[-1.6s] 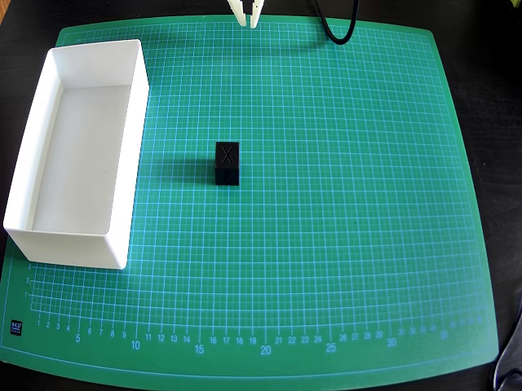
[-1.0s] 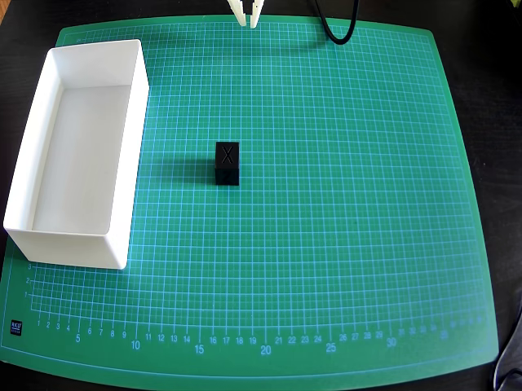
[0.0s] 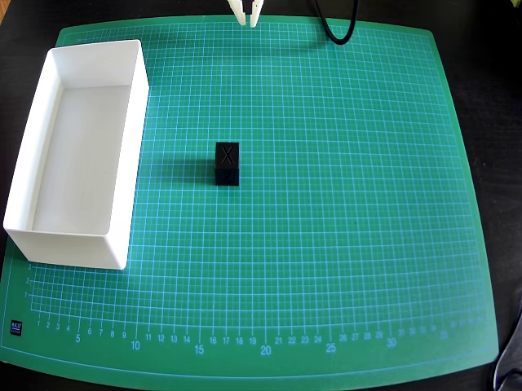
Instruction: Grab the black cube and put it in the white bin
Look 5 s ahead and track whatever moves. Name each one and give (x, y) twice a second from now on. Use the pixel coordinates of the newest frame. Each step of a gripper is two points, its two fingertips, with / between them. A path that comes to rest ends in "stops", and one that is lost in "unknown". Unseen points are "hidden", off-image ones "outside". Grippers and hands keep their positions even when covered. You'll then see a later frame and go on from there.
black cube: (228, 164) (228, 164) (228, 164) hidden hidden hidden hidden hidden hidden (78, 102) (61, 123)
white robot gripper: (243, 24)/(253, 26) (217, 62)/(248, 69) (191, 100)/(243, 111) (185, 132)/(241, 142) (190, 161)/(243, 165) (202, 173)/(243, 175) (214, 166)/(242, 169) (214, 138)/(242, 142) outside (64, 109)/(96, 117) (48, 129)/(78, 138)

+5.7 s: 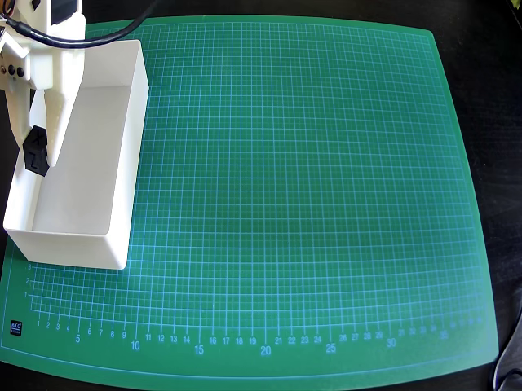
black cube: (37, 152) (47, 196) (55, 177) stops
white robot gripper: (25, 156)/(51, 166) (16, 152)/(51, 166) (9, 66)/(54, 77) outside outside (201, 4)/(247, 6) (220, 15)/(248, 17) (238, 25)/(248, 28) stops

